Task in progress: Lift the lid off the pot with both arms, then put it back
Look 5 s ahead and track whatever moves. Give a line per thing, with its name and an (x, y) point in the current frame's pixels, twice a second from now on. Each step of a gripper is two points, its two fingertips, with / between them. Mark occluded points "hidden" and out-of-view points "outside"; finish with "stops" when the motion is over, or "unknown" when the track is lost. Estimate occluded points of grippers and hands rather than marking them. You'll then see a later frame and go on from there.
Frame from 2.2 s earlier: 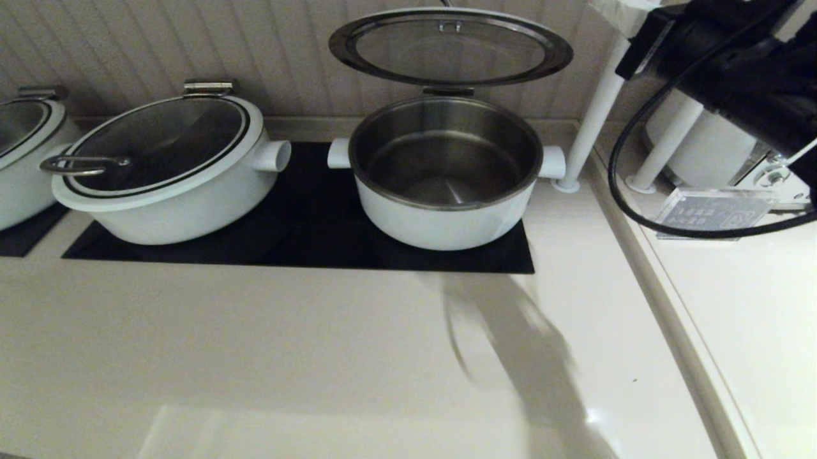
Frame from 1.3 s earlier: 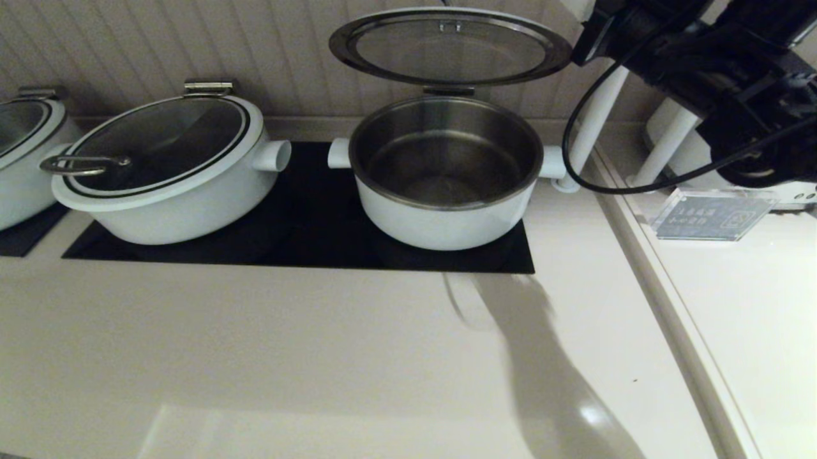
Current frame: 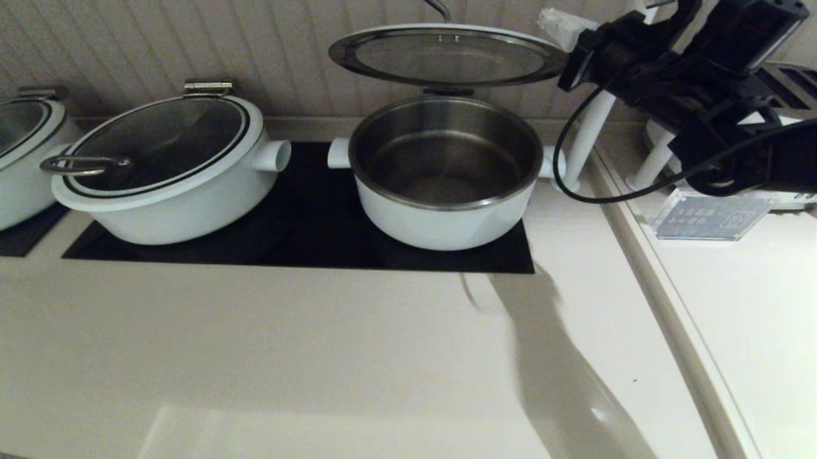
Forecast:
glass pot lid with white rim: (448, 54) (447, 62) (446, 73) (445, 84) (444, 96) (444, 106) (444, 117) (444, 128) (443, 137) (442, 145) (442, 150)
robot's right gripper: (539, 23)/(541, 22) (536, 33)/(538, 32) (536, 43)/(538, 42) (527, 63)/(529, 62) (519, 83)/(521, 81) (517, 107)/(519, 106) (514, 120)/(515, 118) (509, 137)/(511, 136) (508, 150)/(510, 149) (505, 164)/(507, 163) (501, 175)/(502, 173)

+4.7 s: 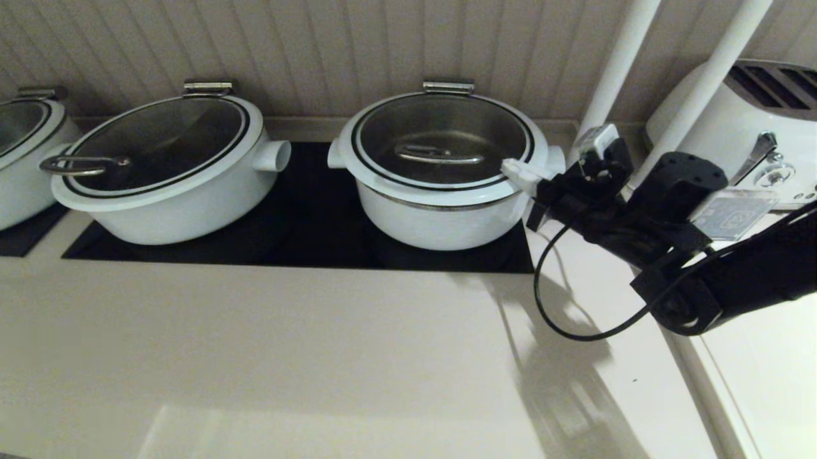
robot's right gripper: (503, 169)/(505, 168) (500, 177)/(501, 175) (499, 183)/(501, 182) (500, 183)/(502, 181) (510, 168)/(512, 167) (529, 148)/(531, 147) (577, 150)/(578, 148) (661, 250)/(662, 249) (749, 356)/(751, 355) outside outside

